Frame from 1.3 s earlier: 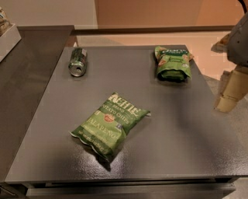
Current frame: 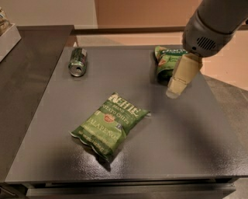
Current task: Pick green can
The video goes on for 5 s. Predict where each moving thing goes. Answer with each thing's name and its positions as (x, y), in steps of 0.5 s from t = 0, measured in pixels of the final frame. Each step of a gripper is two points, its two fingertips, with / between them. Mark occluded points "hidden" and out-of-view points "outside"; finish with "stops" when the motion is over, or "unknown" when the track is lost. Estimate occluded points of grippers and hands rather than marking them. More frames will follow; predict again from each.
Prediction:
robot gripper: (171, 96)/(192, 45) (147, 85)/(175, 41) (123, 73)/(158, 37) (110, 66)/(152, 40) (98, 60)/(146, 41) (94, 58)/(143, 41) (88, 56)/(137, 42) (80, 55)/(131, 43) (72, 54)/(122, 44) (63, 54)/(113, 47) (59, 56)/(108, 50)

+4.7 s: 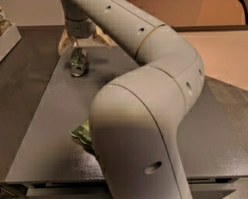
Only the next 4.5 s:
green can: (78, 62) (78, 62) (78, 62) (78, 62) (78, 62) (79, 62) (80, 61) (79, 55) (79, 48) (80, 42)
robot gripper: (60, 54)/(110, 47) (58, 57)/(107, 51) (58, 60)/(105, 55) (59, 62)/(104, 58) (59, 64)/(103, 62) (65, 66)/(97, 63) (71, 68)/(92, 64) (69, 62)/(91, 58) (67, 54)/(91, 52) (68, 49)/(93, 47)

